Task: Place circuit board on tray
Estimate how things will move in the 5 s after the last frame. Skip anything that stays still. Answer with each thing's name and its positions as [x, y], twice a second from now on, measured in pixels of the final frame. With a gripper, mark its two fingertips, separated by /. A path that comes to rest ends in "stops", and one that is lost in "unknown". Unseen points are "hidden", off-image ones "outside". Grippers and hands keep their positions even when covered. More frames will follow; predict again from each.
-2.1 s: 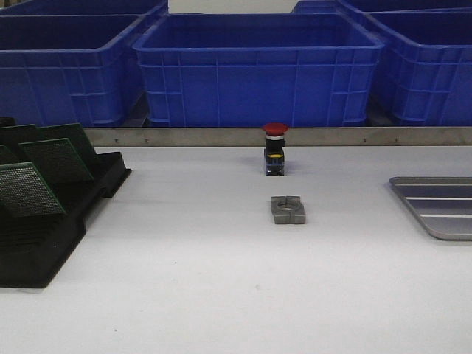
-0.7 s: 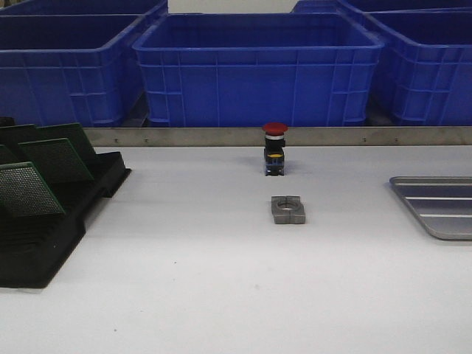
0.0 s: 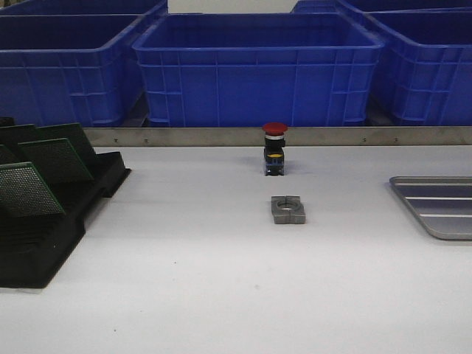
green perforated circuit board: hidden hidden hidden hidden hidden [3, 171] [92, 157] [154, 154] [154, 154] [153, 153] [157, 154]
robot's left gripper: outside outside outside outside outside outside [108, 151]/[108, 152] [142, 137]/[142, 138] stops
robot's right gripper: outside outside outside outside outside outside outside outside outside [308, 110]/[329, 92] [181, 146]/[205, 128]

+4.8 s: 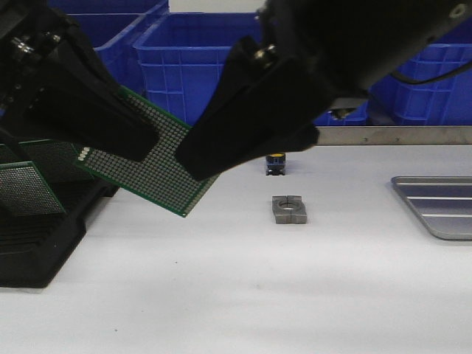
green perforated circuit board: [153, 153] [164, 155] [243, 135] [373, 158] [443, 187] [444, 198] [445, 205] stops
green perforated circuit board: [24, 190] [24, 190] [24, 190] [24, 190] [24, 190] [24, 190] [24, 190] [24, 190] [37, 176] [68, 143] [99, 126]
robot's left gripper: [142, 137]/[142, 138] [141, 140]/[141, 142] [109, 83]/[109, 113] [71, 60]/[75, 88] [70, 60]/[75, 88] [34, 87]/[28, 126] [48, 147]/[42, 185] [51, 161]/[49, 187] [50, 178]/[50, 180] [49, 95]/[49, 95] [124, 77]/[124, 77]
robot's right gripper: [208, 142]/[231, 120] [186, 148]/[188, 146] [248, 129]/[248, 129] [435, 134]/[436, 134] [444, 155]/outside [448, 108]/outside [447, 91]/outside [445, 93]/outside [445, 93]/outside [429, 90]/[461, 98] [320, 92]/[333, 84]

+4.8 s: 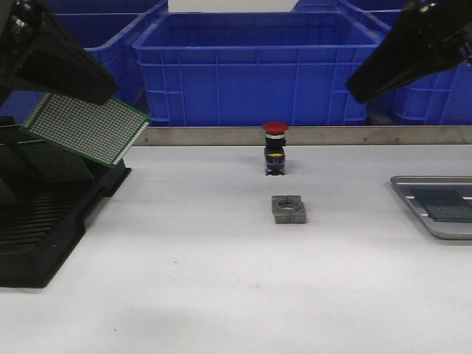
green perforated circuit board: [86, 123] [119, 130] [171, 131] [252, 123] [332, 115] [403, 136] [451, 193] [457, 215] stops
robot's left gripper: [98, 88]/[98, 88] [144, 68]/[144, 68] [153, 79]/[153, 79] [153, 78]/[154, 80] [121, 11]/[134, 23] [120, 11]/[133, 24] [120, 11]/[133, 24] outside outside outside outside
robot's right gripper: [375, 82]/[391, 79] [250, 110]/[259, 90] [180, 118]/[201, 103] [183, 128]/[183, 128] [273, 98]/[274, 98] [469, 123]/[470, 123] [469, 145]/outside outside outside outside outside

